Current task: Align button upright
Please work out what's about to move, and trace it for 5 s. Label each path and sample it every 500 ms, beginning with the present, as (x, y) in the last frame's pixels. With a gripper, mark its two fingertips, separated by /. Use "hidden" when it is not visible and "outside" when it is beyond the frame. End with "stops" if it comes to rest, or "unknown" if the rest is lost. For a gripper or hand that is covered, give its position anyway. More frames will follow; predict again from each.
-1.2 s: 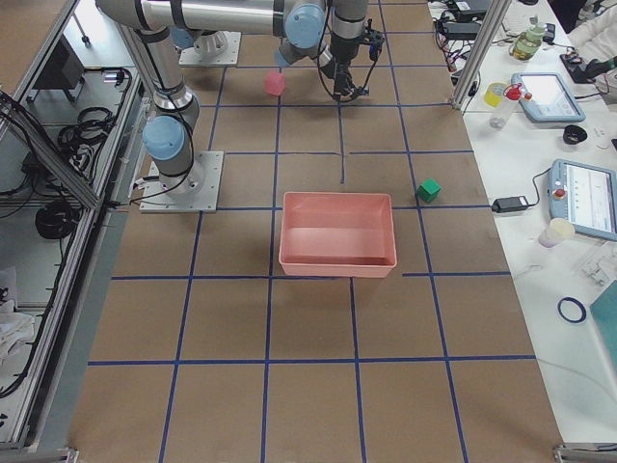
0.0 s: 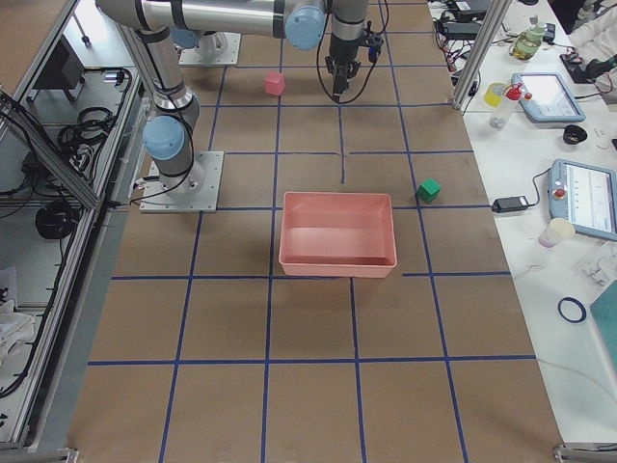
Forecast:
robot's left gripper: (338, 87)/(347, 89) (337, 90)/(346, 91) (335, 93)/(344, 94) (334, 96)/(343, 97) (334, 99)/(343, 101) (334, 90)/(354, 92) (339, 67)/(357, 70) (333, 31)/(339, 42) outside/(334, 3) outside outside
robot's right gripper: (337, 81)/(335, 101) (337, 81)/(335, 101) (337, 81)/(335, 101) (337, 82)/(335, 101) (337, 81)/(335, 101) (337, 81)/(335, 101) (337, 81)/(335, 101) (337, 81)/(335, 100) (336, 71)/(336, 90) stops

